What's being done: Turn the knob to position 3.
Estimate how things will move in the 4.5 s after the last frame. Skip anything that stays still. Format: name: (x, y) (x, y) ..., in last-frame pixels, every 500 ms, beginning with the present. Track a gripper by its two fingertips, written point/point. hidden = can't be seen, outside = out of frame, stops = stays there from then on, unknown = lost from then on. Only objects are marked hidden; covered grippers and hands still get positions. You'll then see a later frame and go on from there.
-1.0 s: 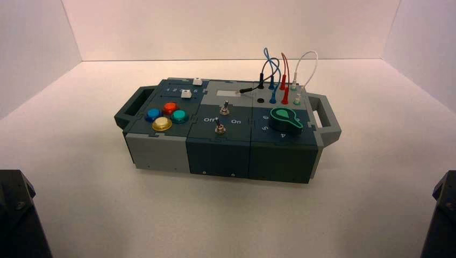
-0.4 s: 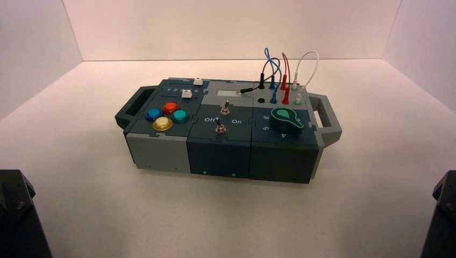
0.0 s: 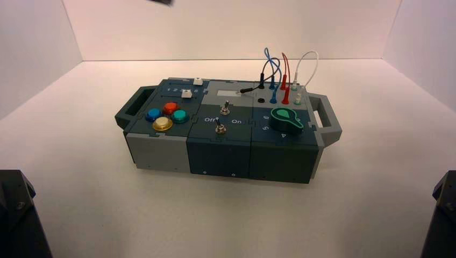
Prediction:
left gripper: (170, 6)/(172, 5) (214, 72)/(218, 71) (239, 97)/(242, 96) (258, 112)/(262, 111) (278, 127)/(282, 127) (285, 130)/(289, 130) (290, 131)/(293, 131) (293, 131)/(297, 131) stops
right gripper: outside (358, 31)/(361, 35) (360, 33)/(363, 37) (363, 36)/(367, 40) (366, 39)/(371, 43) stops

